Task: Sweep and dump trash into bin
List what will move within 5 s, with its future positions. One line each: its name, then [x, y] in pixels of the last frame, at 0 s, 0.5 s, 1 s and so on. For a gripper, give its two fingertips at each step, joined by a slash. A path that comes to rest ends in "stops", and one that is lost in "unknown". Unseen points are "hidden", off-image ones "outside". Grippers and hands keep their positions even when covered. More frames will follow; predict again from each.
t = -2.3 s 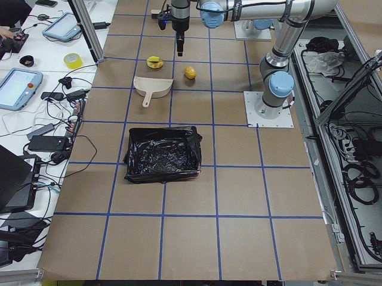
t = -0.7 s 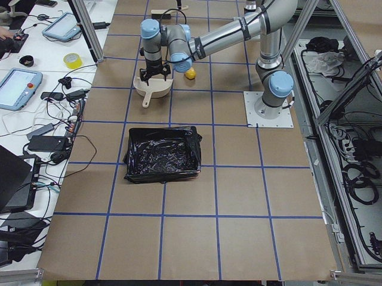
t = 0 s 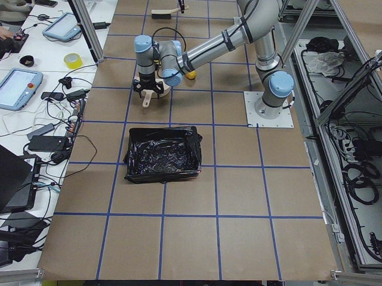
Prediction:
beige dustpan: [152, 88] [152, 88] [152, 88] [152, 88] [152, 88] [152, 88] [160, 90] [171, 92] [181, 93] [183, 92] [184, 90]
beige brush with black bristles: [165, 13] [162, 13] [158, 14] [161, 31] [164, 51] [160, 63] [161, 60] [165, 50] [169, 41] [179, 50] [189, 58]
yellow sponge piece: [154, 60] hidden hidden hidden hidden hidden hidden hidden [182, 95] [184, 94] [187, 93]
toy croissant: [155, 64] [155, 64] [155, 64] [155, 64] [155, 64] hidden hidden hidden hidden hidden [184, 91]
robot's left gripper: [142, 98]/[158, 99] [142, 100]/[157, 102] [146, 102]/[153, 103] [147, 102]/[152, 103] [147, 103]/[153, 103] [148, 103]/[153, 103] [148, 102]/[153, 103] [157, 106]/[162, 106] [177, 108]/[182, 108] [183, 106]/[189, 106] [184, 104]/[190, 103]
robot's right gripper: [182, 14]/[181, 9] [179, 10]/[179, 7] [175, 11]/[174, 8] [178, 31]/[178, 28] [181, 55]/[181, 52] [177, 69]/[177, 66] [177, 71]/[178, 69] [179, 56]/[180, 53] [191, 42]/[192, 39] [203, 43]/[204, 40] [207, 54]/[208, 51]

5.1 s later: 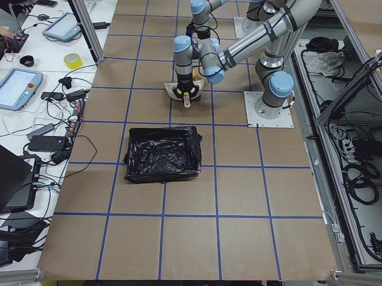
beige dustpan: [184, 90] [186, 90] [187, 90] [188, 90] [188, 90] [187, 90] [181, 93] [175, 99] [177, 116] [178, 133] [178, 142]
beige brush with black bristles: [190, 59] [188, 61] [186, 63] [184, 68] [181, 76] [178, 69] [167, 44] [157, 19] [159, 15] [161, 12] [163, 11]
orange-yellow toy potato: [190, 73] hidden hidden hidden [177, 85] [175, 86] [170, 89] [164, 96] [166, 114] [167, 132] [166, 142]
yellow sponge piece: [187, 92] [189, 93] [190, 93] [190, 93] [190, 93] [190, 93] hidden hidden hidden hidden [186, 139]
toy croissant: [184, 91] [186, 91] [187, 91] [188, 91] [188, 91] [187, 92] hidden hidden hidden hidden [178, 150]
robot's left gripper: [184, 104]/[190, 103] [185, 104]/[190, 103] [187, 104]/[193, 104] [188, 105]/[194, 104] [188, 105]/[194, 104] [187, 105]/[193, 105] [184, 111]/[190, 110] [177, 113]/[183, 112] [179, 125]/[186, 122] [198, 154]/[204, 150] [203, 166]/[210, 162]
robot's right gripper: [207, 54]/[208, 51] [208, 56]/[209, 53] [205, 64]/[206, 61] [206, 70]/[207, 68] [204, 77]/[204, 74] [201, 67]/[201, 64] [189, 45]/[188, 42] [173, 13]/[173, 10] [172, 8]/[172, 6] [175, 7]/[175, 4] [179, 8]/[179, 6]

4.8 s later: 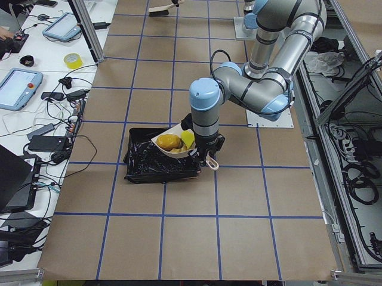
beige dustpan: [179, 143] [177, 141] [175, 138] [172, 133] [161, 114] [150, 95] [146, 84] [152, 85] stops
orange-yellow toy potato: [168, 142] [164, 142] [160, 142] stops
yellow sponge piece: [188, 138] [183, 141] [179, 144] [175, 146] stops
toy croissant: [180, 148] [176, 153] [172, 158] [169, 161] stops
robot's left gripper: [204, 164]/[211, 159] [196, 159]/[204, 156] [187, 149]/[195, 146] [173, 136]/[181, 135] [154, 108]/[161, 108] [146, 100]/[153, 100] [142, 103]/[148, 103] [144, 98]/[149, 99] [142, 97]/[148, 98] [139, 97]/[149, 99] [142, 85]/[156, 85]
robot's right gripper: [178, 7]/[178, 5] [178, 10]/[178, 7] [176, 11]/[176, 5] [171, 6]/outside outside outside outside stops

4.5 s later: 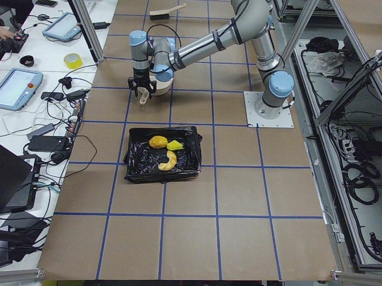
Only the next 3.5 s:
robot's left gripper: [139, 97]/[149, 99] [142, 85]/[157, 85] [154, 55]/[168, 51] [168, 43]/[176, 31] [179, 45]/[182, 33] [181, 44]/[184, 31] [181, 39]/[184, 27] [183, 45]/[185, 32]

